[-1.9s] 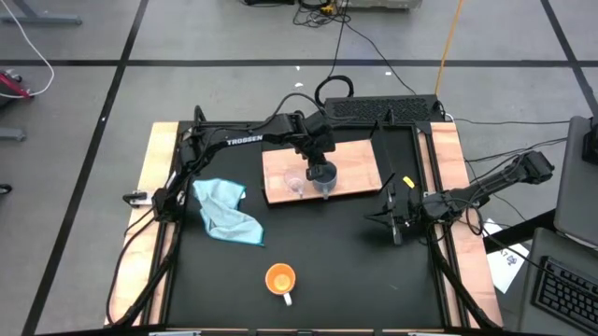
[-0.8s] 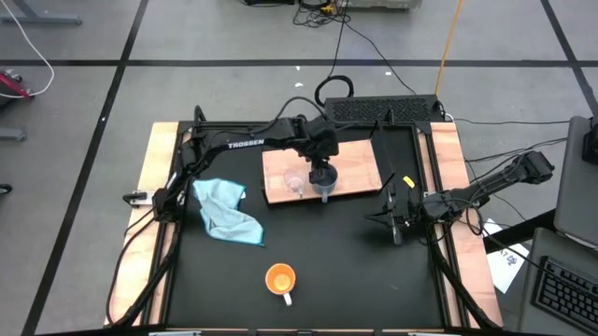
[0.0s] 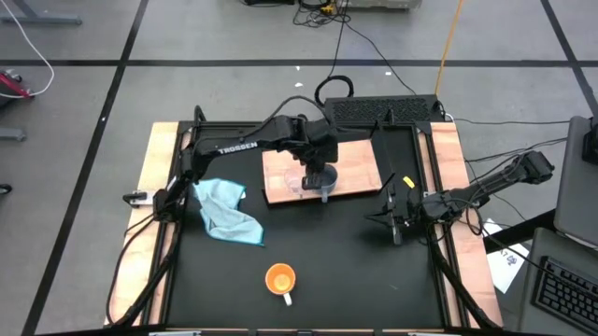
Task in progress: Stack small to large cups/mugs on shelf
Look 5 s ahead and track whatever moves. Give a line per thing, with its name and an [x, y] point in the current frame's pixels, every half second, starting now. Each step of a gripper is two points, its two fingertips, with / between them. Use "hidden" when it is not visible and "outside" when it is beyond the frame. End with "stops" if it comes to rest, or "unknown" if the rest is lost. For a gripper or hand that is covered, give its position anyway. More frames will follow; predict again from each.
left gripper: [323, 171]/[321, 158] [311, 170]/[311, 158] [283, 174]/[285, 163] [249, 155]/[247, 145] [243, 165]/[242, 160] [241, 174]/[240, 172] [241, 182]/[241, 180] [243, 189]/[243, 188] stops

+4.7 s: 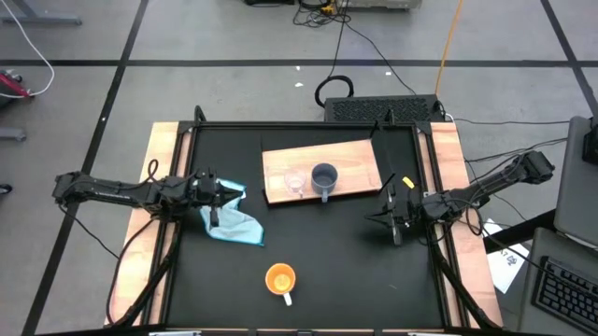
right gripper: [364, 216]/[364, 217] [364, 216]/[364, 217] [364, 216]/[364, 217] [364, 216]/[364, 217] [364, 216]/[364, 217] [364, 216]/[364, 217] [364, 216]/[364, 217] [364, 216]/[364, 217] [365, 216]/[365, 217] [366, 214]/[366, 216] [347, 227]/[347, 229]

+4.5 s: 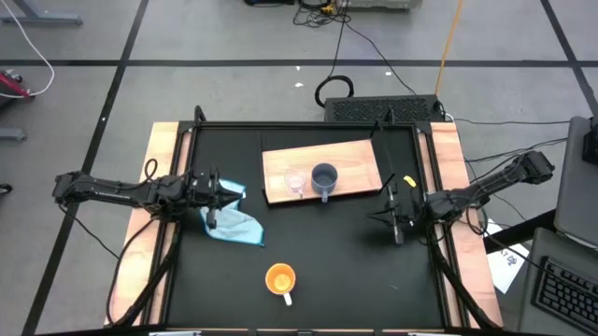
right gripper: [366, 214]/[366, 216] [347, 227]/[347, 229] [326, 241]/[327, 243] [310, 251]/[314, 258] [299, 252]/[307, 267] [287, 261]/[298, 279] [281, 269]/[292, 283] [277, 270]/[290, 284] [277, 273]/[291, 285] stops

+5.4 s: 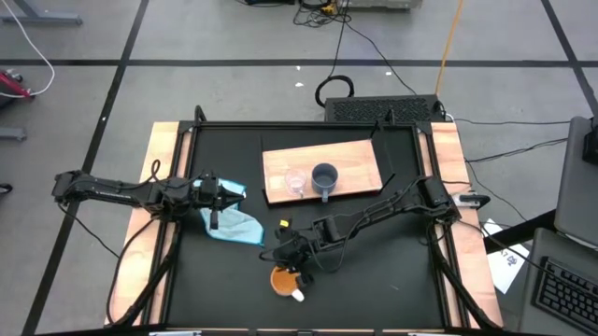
white mug with orange interior: [286, 281] [288, 279] [294, 272] [313, 254] [330, 241] [340, 238] [342, 236] [346, 231] [353, 227] [360, 219] [365, 199]
right gripper: [290, 273]/[297, 278] [292, 268]/[296, 272] [299, 260]/[303, 264] [311, 239]/[314, 243] [326, 225]/[327, 227] [338, 220]/[339, 223] [340, 218]/[342, 221] [345, 214]/[347, 217] [354, 209]/[355, 212] [362, 200]/[363, 203] [364, 180]/[365, 183]

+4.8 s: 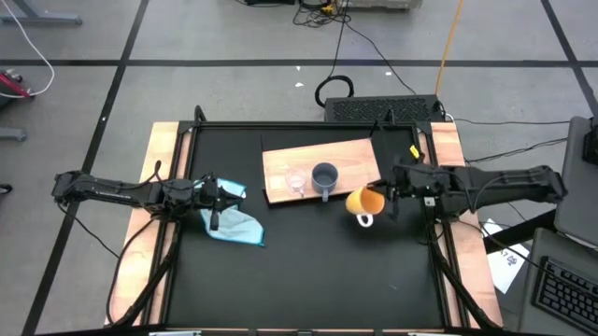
white mug with orange interior: [365, 203] [365, 192] [361, 181] [358, 175] [356, 171] [356, 169] stops
right gripper: [365, 185]/[366, 188] [363, 174]/[364, 177] [360, 165]/[360, 168] [355, 160]/[356, 163] [354, 157]/[355, 160] [355, 154]/[356, 158] [356, 151]/[356, 156] [355, 147]/[354, 154] [357, 146]/[359, 154] [381, 147]/[381, 155] [390, 165]/[390, 169]

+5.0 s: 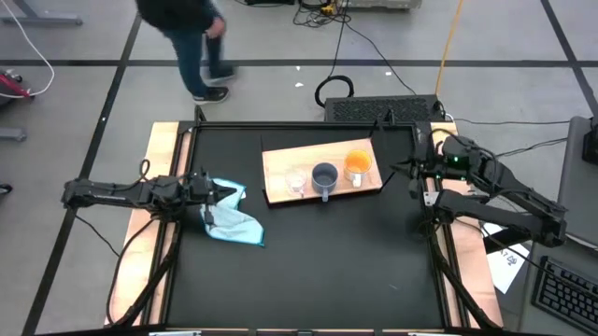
left gripper: [237, 191]/[237, 189] [233, 194]/[233, 193] [232, 199]/[232, 197] [231, 204]/[231, 202] [230, 209]/[230, 207] [231, 203]/[231, 202] [230, 199]/[230, 197] [233, 195]/[233, 193] [235, 196]/[235, 194] [234, 195]/[234, 193] [235, 201]/[235, 199]
right gripper: [390, 165]/[390, 169] [376, 189]/[376, 191] [374, 202]/[374, 204] [375, 212]/[375, 214] [375, 223]/[376, 225] stops

